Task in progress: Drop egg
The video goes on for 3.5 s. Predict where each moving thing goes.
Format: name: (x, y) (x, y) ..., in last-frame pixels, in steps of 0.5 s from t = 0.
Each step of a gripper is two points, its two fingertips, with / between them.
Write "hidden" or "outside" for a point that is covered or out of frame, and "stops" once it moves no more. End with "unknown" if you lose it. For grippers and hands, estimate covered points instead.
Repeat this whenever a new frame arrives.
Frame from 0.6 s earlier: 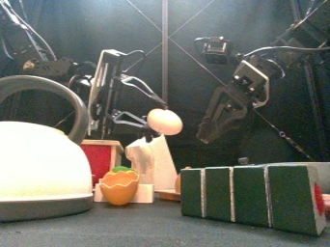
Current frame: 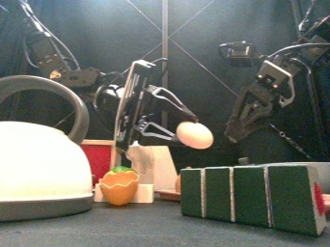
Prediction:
beige egg: (195, 135) (206, 150) (217, 164) hidden hidden hidden hidden hidden
left gripper: (197, 121)/(187, 142) (209, 130)/(196, 151) (221, 138)/(205, 161) (224, 138)/(208, 163) (224, 137)/(208, 163) (222, 137)/(206, 162) stops

